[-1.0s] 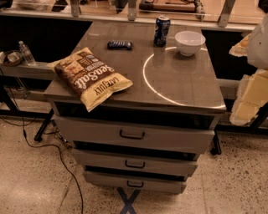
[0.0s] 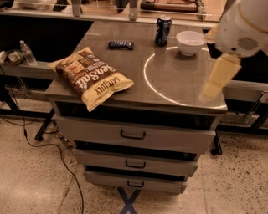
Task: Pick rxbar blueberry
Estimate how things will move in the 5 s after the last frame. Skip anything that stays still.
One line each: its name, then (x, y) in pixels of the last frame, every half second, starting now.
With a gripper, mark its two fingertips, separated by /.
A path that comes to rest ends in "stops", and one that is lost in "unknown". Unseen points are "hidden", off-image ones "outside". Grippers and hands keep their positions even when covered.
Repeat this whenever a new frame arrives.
blue snack bar: (120, 45) (120, 45) (120, 45) (120, 45) (120, 45) (120, 45) (120, 45) (120, 45) (120, 45) (116, 46) (115, 48)
robot gripper: (203, 99)/(204, 39) (182, 87)/(186, 37) (162, 75)/(169, 36) (144, 68)/(155, 38) (131, 66)/(144, 43) (121, 61)/(134, 44) (118, 56)/(129, 43) (115, 51)/(123, 42) (116, 46)/(118, 43) (114, 46)/(116, 43) (115, 48)/(116, 44)

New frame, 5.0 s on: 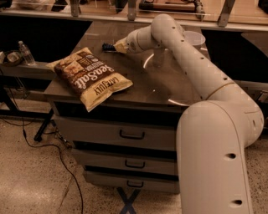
blue snack bar: (115, 48) (115, 48) (115, 48) (115, 48) (115, 48) (115, 48) (115, 48) (115, 47) (115, 47) (115, 47) (114, 38)
robot gripper: (115, 48)/(116, 44) (115, 48)/(116, 44) (115, 48)/(116, 44) (115, 48)/(116, 44) (115, 48)/(116, 44) (105, 52)/(112, 44) (104, 53)/(113, 43) (107, 52)/(115, 43) (110, 51)/(118, 43) (114, 49)/(117, 44) (116, 38)/(118, 35)

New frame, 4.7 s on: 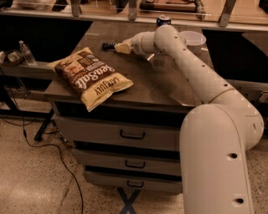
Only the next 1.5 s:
blue snack bar: (115, 46) (114, 34) (113, 21) (112, 13)
robot gripper: (116, 48)/(117, 45) (116, 33)/(118, 30) (117, 18)/(118, 15) (118, 8)/(119, 5)

